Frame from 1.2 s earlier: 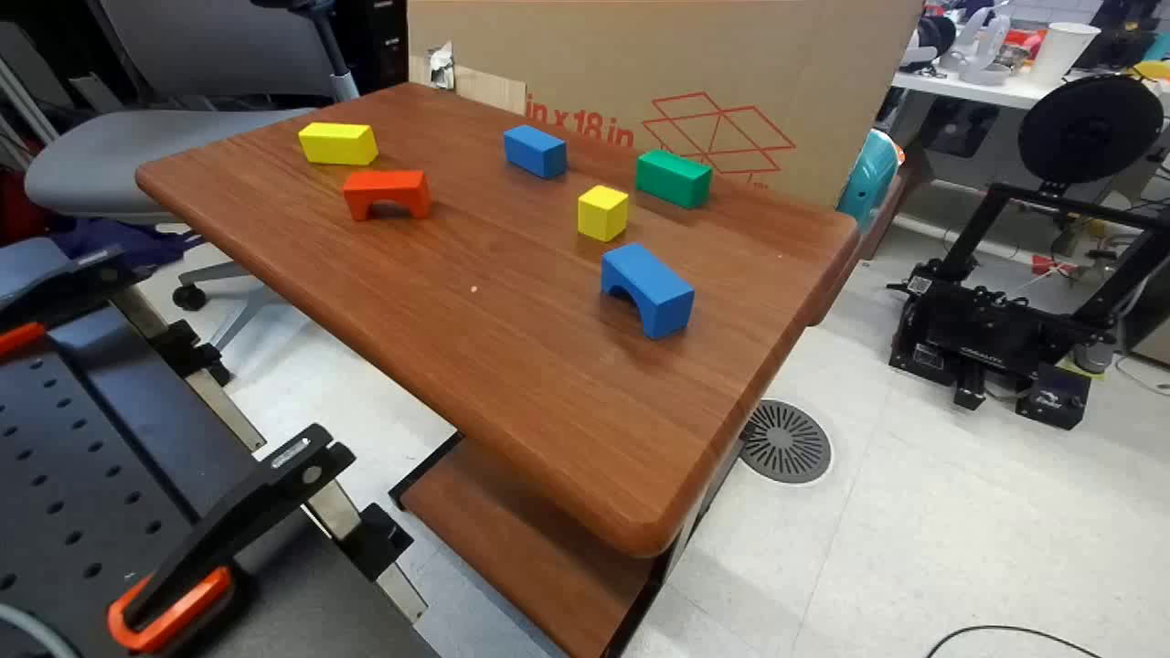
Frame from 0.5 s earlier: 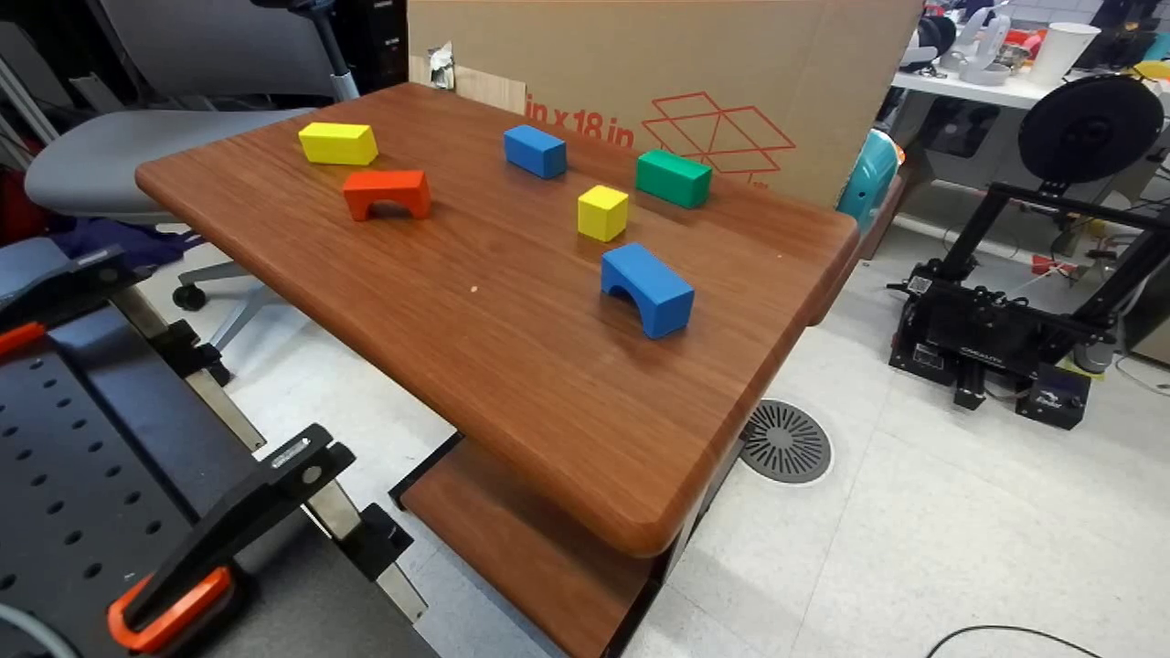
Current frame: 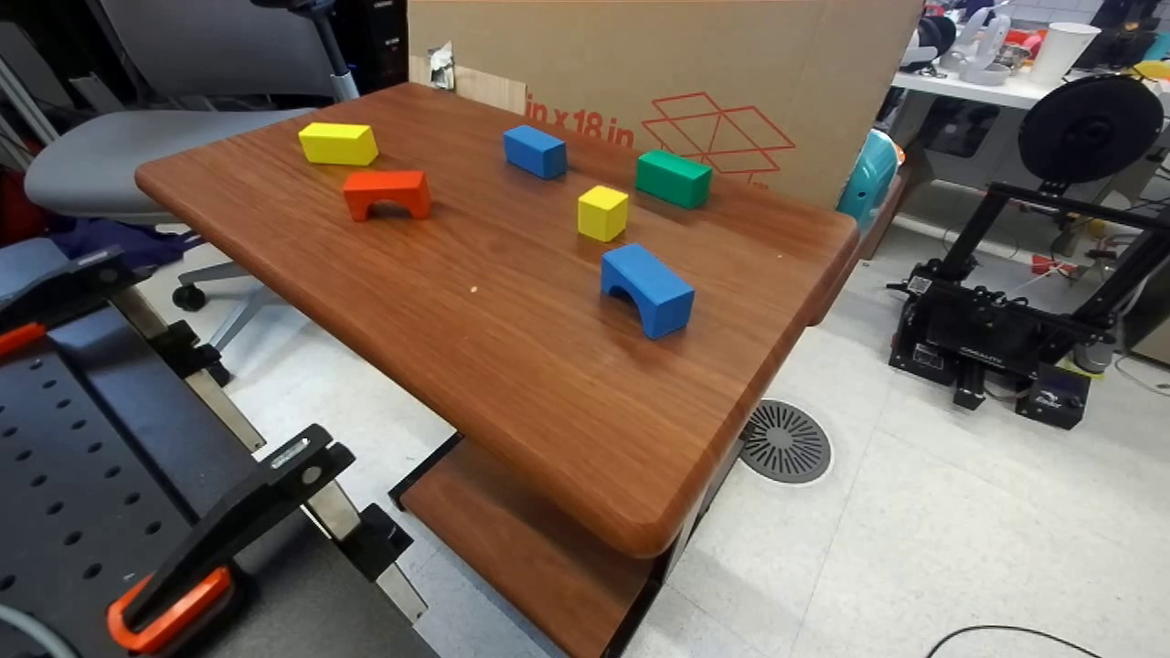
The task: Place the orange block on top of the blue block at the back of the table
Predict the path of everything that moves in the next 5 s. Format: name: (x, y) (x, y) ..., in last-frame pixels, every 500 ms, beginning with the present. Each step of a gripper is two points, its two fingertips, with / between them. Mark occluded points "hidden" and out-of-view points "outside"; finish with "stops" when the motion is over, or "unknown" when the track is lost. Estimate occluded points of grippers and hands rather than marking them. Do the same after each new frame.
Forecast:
orange arch block: (386, 194) (386, 194) (386, 194) (386, 194) (386, 194) (386, 194) (387, 193) (398, 175) (436, 98) (487, 55) (515, 86)
gripper: outside outside (485, 102)/(359, 122) (458, 161)/(347, 186) (426, 173)/(313, 195) (423, 181)/(318, 198) (443, 187)/(348, 202) (440, 186)/(373, 189) (480, 104)/(422, 95) (528, 58)/(481, 47) (556, 103)/(518, 91)

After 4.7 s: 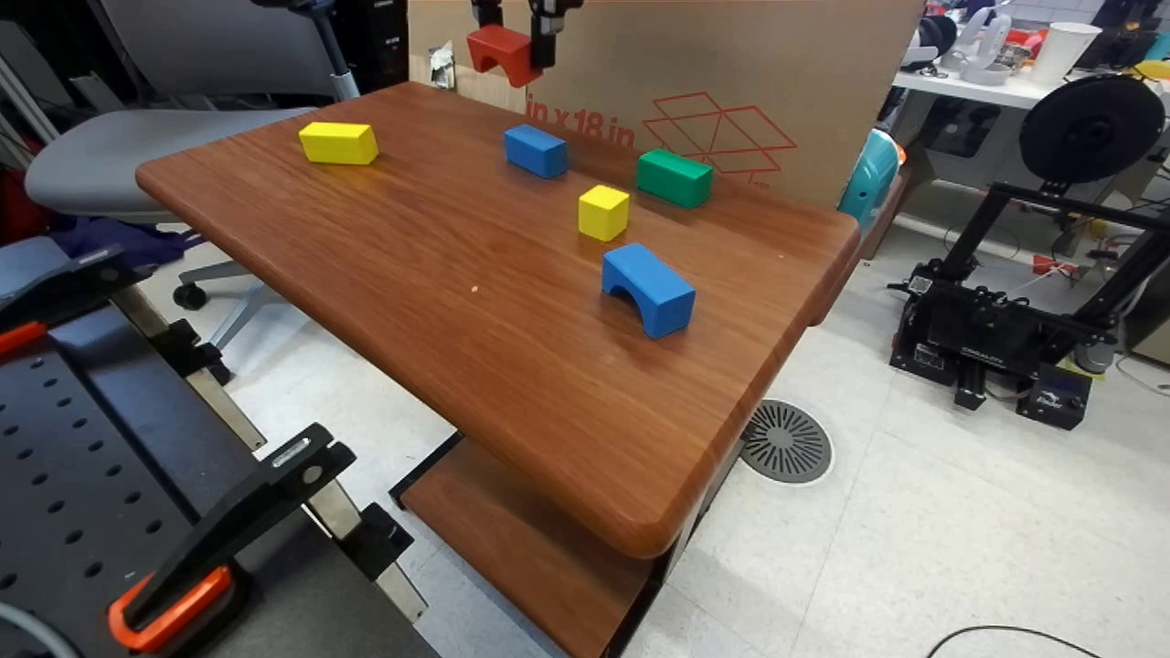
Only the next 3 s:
orange arch block: (503, 55) (522, 101) (532, 113) stops
gripper: (540, 71)/(497, 60) (556, 117)/(520, 105) (564, 126)/(529, 115) (561, 133)/(526, 122) (572, 124)/(523, 111) (585, 48)/(524, 42) (583, 45)/(521, 41)

